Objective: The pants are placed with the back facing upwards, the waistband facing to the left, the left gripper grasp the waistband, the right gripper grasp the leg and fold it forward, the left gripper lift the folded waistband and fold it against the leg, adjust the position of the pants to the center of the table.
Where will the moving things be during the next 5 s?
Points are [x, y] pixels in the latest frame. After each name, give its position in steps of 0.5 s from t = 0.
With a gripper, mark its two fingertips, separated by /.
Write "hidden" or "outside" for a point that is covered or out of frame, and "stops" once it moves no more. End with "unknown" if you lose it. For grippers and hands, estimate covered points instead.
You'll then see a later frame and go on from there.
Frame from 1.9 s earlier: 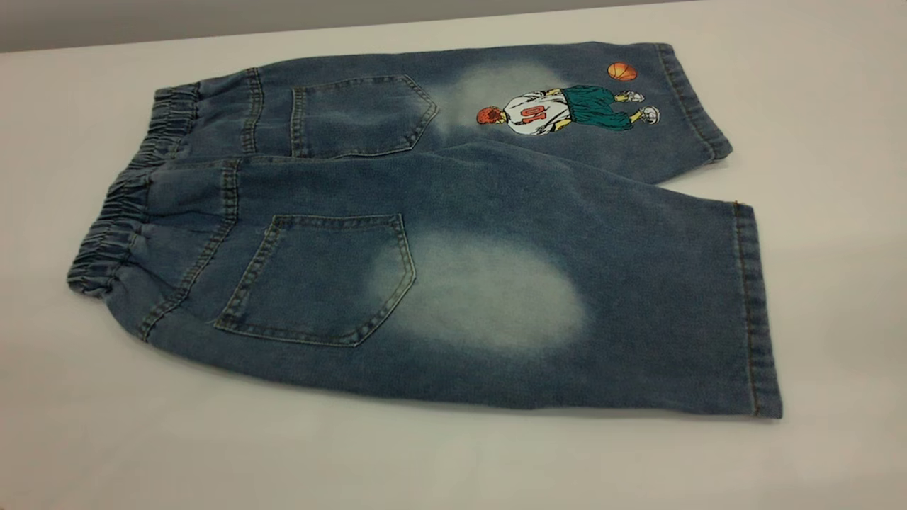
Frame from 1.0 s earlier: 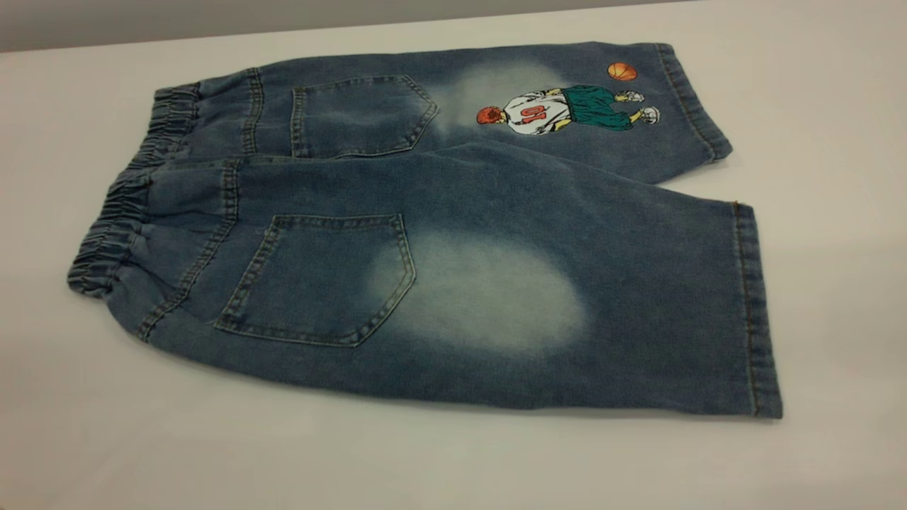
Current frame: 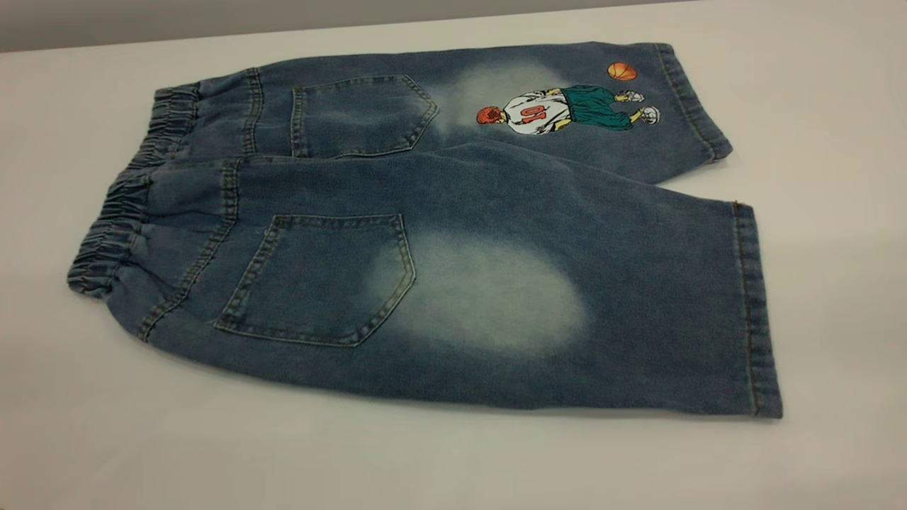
robot's left gripper: outside outside outside outside outside/[47, 224] [39, 251]/[93, 237] [72, 267]/[123, 252] [119, 282]/[151, 275] [120, 266]/[136, 263] [110, 224]/[127, 220] [119, 224]/[136, 220]
robot's right gripper: outside outside outside outside outside outside outside outside [864, 170]/outside [789, 306]/[845, 334] [729, 390]/[774, 417]

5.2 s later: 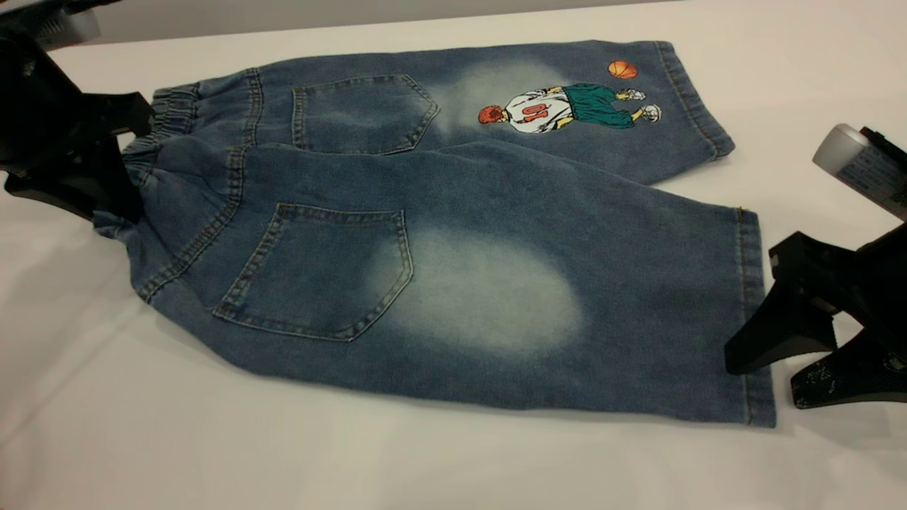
blue denim pants: [438, 229] [438, 229] [434, 229] [434, 231] [432, 232] [429, 264] [424, 274] [432, 216] [434, 197] [434, 178] [408, 152]
robot's left gripper: [119, 224]/[136, 220] [120, 222]/[136, 219] [120, 222]/[136, 219] [119, 227]/[136, 223] [112, 250]/[129, 247] [62, 307]/[80, 303] [24, 281]/[43, 273] [44, 176]/[61, 162] [108, 113]/[121, 93] [155, 48]/[164, 19] [147, 54]/[149, 26]
robot's right gripper: [740, 384]/[786, 408] [727, 365]/[771, 385] [695, 413]/[732, 435] [707, 418]/[717, 423] [701, 377]/[703, 378] [774, 397]/[776, 399] [837, 257]/[840, 259] [840, 102]/[842, 104] [768, 40]/[771, 42] [868, 47]/[871, 48] [807, 21]/[810, 23]

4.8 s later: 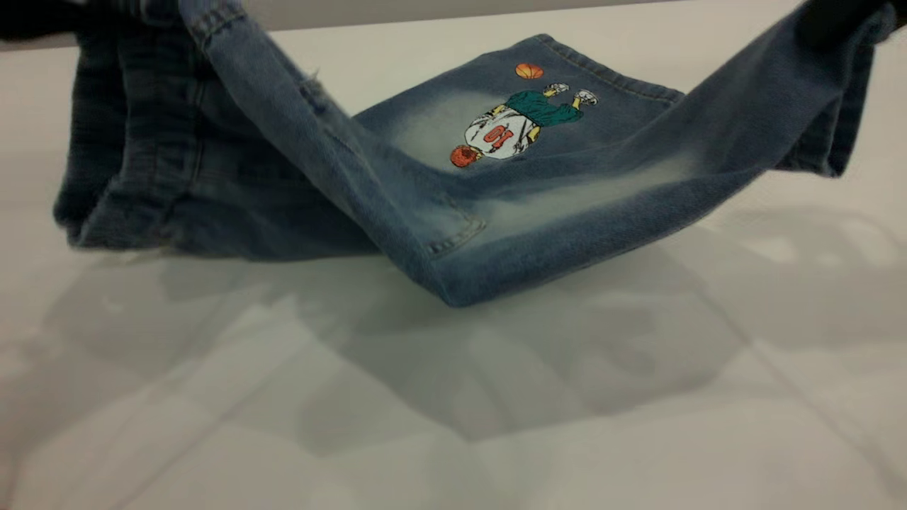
blue denim pants: [425, 156] [371, 143] [368, 139] [365, 161] [356, 174] [354, 184] [355, 187] stops
robot's left gripper: [156, 15]/outside [112, 36]/[108, 10] [100, 106]/[96, 85] [105, 183]/[103, 164] [63, 170]/[64, 151] [59, 177]/[70, 144] [38, 168]/[79, 119] outside outside [6, 242]/[48, 211] [30, 249]/[69, 223]
robot's right gripper: [842, 55]/[845, 57] outside [665, 2]/[667, 3] [620, 53]/[622, 54] [622, 72]/[623, 73] [602, 49]/[616, 59] outside/[566, 3] outside outside outside outside

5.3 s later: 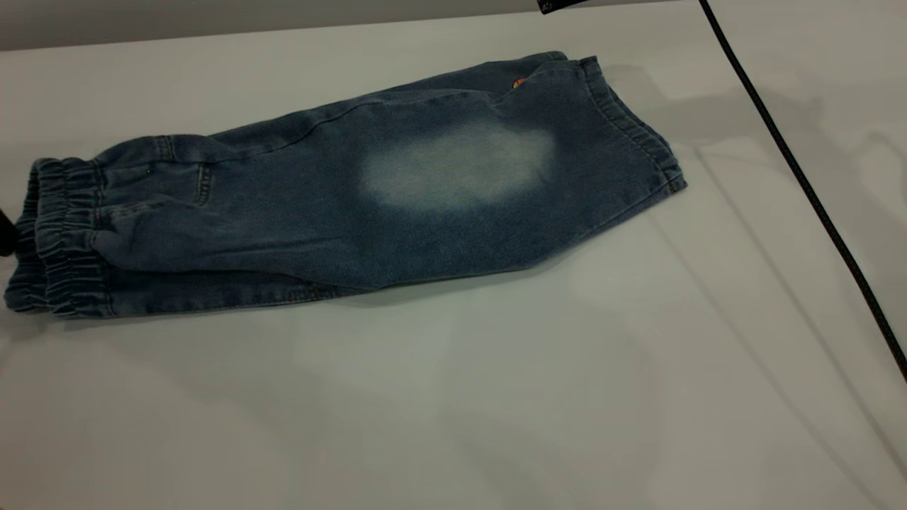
blue denim pants: [360, 191] [360, 191] [360, 191] [361, 190] [362, 187] [360, 187] [346, 191] [332, 196] [322, 194] [319, 192] [343, 196]
robot's left gripper: outside/[10, 248] outside/[40, 216] [19, 240]/[74, 207] [83, 248]/[123, 227] [111, 238]/[117, 235] [86, 153]/[92, 149] [61, 66]/[66, 60] [116, 47]/[121, 42] [114, 27]/[118, 21] outside outside
robot's right gripper: outside outside outside outside [471, 3]/[508, 37] [372, 141]/[419, 149] [291, 238]/[342, 239] [298, 208]/[349, 211] [408, 144]/[450, 140] [352, 228]/[396, 221] [405, 78]/[450, 78]

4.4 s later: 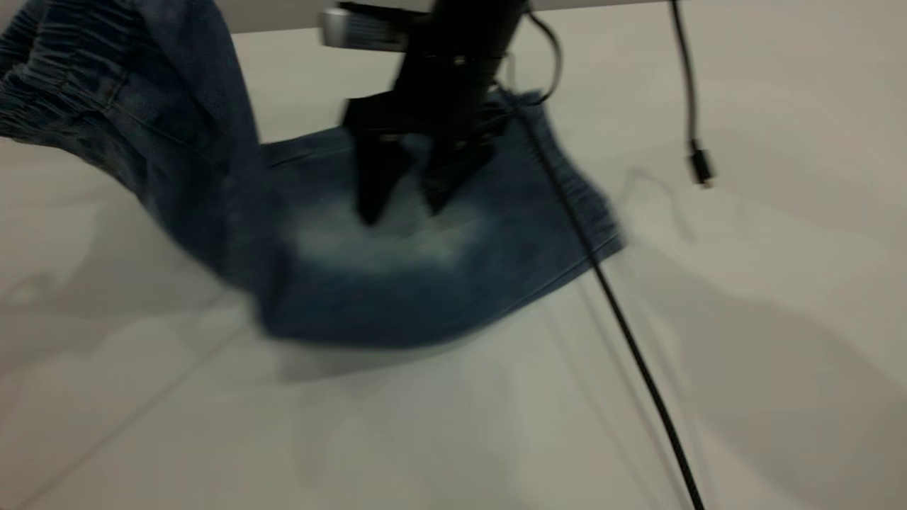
blue denim pants: [315, 191] [338, 195] [362, 199] [383, 202] [392, 199] [402, 196] stops
robot's left gripper: outside outside outside [399, 33]/[405, 28] [464, 119]/[469, 116] [468, 61]/[483, 52] outside outside outside outside outside
robot's right gripper: [382, 219]/[424, 211] [379, 128]/[424, 127] outside outside outside outside outside outside [411, 177]/[464, 175] [329, 194]/[381, 192] [272, 75]/[322, 75]

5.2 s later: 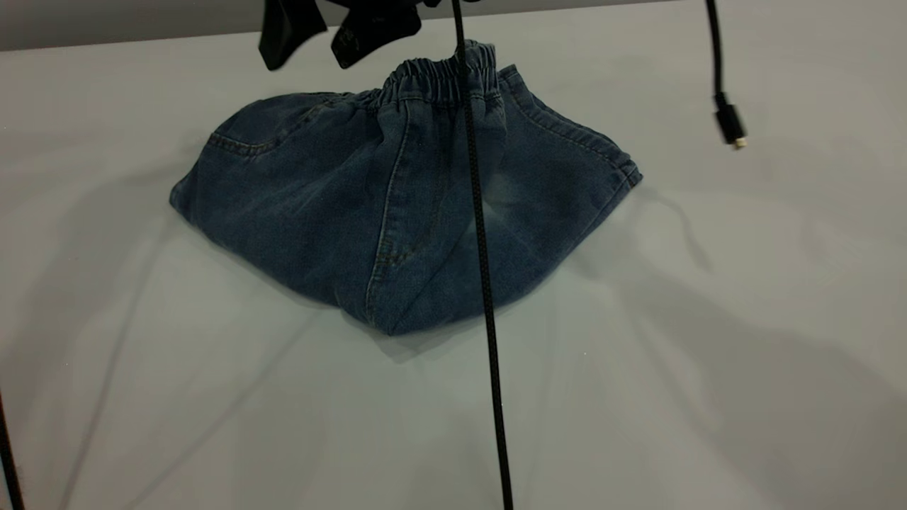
blue denim pants: [407, 193] [418, 191] [429, 190] [426, 215] [416, 224] [414, 222] [415, 221] [417, 224] [422, 232] stops
robot's right gripper: [283, 62]/[332, 59] [345, 174]/[388, 156] [409, 208]/[446, 176] [388, 248]/[439, 232] [338, 216]/[391, 228] [307, 45]/[366, 60] [374, 111]/[419, 84] [440, 197]/[479, 166] [428, 210]/[479, 193] [414, 141]/[467, 128] outside

